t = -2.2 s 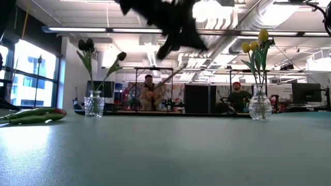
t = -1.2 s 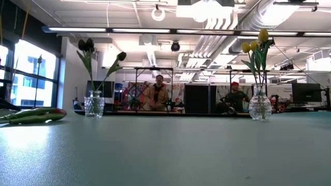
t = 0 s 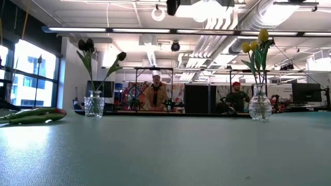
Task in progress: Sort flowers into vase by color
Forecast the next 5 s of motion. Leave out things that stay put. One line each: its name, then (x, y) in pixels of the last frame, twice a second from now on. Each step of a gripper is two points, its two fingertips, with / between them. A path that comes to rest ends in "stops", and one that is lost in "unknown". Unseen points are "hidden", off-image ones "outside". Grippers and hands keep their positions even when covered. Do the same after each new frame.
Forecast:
robot's left gripper: outside (196, 9)/outside (189, 28)/(194, 19) (184, 30)/(189, 21) (184, 28)/(188, 19) (185, 25)/(189, 15) (185, 24)/(190, 14) (187, 22)/(191, 11) (185, 24)/(190, 14) (167, 44)/(173, 37) (123, 55)/(127, 52)

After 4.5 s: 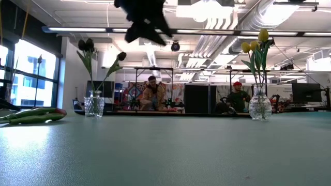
red tulip with green stem: (30, 113) (30, 113) (31, 113) (32, 113) (33, 114) (96, 81) (148, 3) hidden hidden hidden hidden
red tulip with green stem: (29, 119) (29, 119) (30, 119) (31, 119) (32, 119) (84, 122) (95, 123) stops
robot's left gripper: (167, 44)/(173, 37) (123, 55)/(127, 52) (81, 82)/(88, 79) (49, 108)/(59, 108) (51, 121)/(56, 121) (138, 64)/(139, 64) outside outside outside outside outside

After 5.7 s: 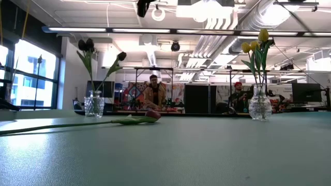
red tulip with green stem: (282, 5) (300, 1) hidden hidden hidden hidden hidden hidden hidden hidden hidden
red tulip with green stem: (95, 123) (95, 123) (95, 123) (95, 123) (95, 123) (95, 123) (95, 123) (95, 123) (95, 123) (96, 123) (119, 93)
robot's left gripper: outside (167, 35)/(171, 24) (153, 62)/(158, 52) (153, 63)/(158, 54) (153, 63)/(158, 55) (152, 64)/(157, 56) (152, 64)/(157, 55) (152, 64)/(157, 55) (138, 96)/(144, 90) (136, 124)/(143, 122) (147, 112)/(147, 112)
robot's right gripper: outside (299, 0)/(299, 0) outside outside outside outside outside outside outside outside outside

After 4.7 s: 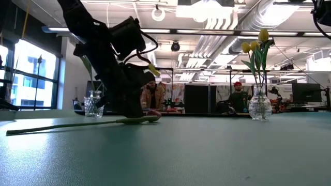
red tulip with green stem: (97, 123) (133, 73) (165, 11) (162, 8) (162, 6) (163, 5) hidden hidden hidden hidden hidden
robot's left gripper: (136, 127)/(140, 127) (170, 70)/(170, 70) outside outside outside outside (186, 11)/outside (163, 11)/(166, 2) (162, 21)/(165, 12) (166, 29)/(170, 20) (166, 30)/(170, 21)

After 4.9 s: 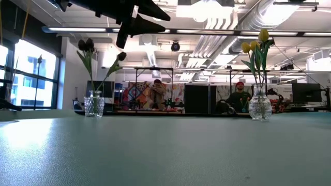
robot's left gripper: (166, 29)/(170, 21) (166, 30)/(170, 22) (166, 33)/(170, 25) (167, 36)/(171, 27) (233, 14)/(239, 3) outside outside outside outside outside outside

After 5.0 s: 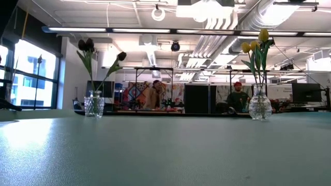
robot's left gripper: outside (235, 5)/outside (207, 9)/outside (168, 11)/(172, 2) (145, 15)/(147, 6) (127, 20)/(128, 12) (120, 8)/outside (122, 9)/(122, 8) (123, 25)/(123, 25) (126, 34)/(126, 34) (110, 23)/(110, 23)

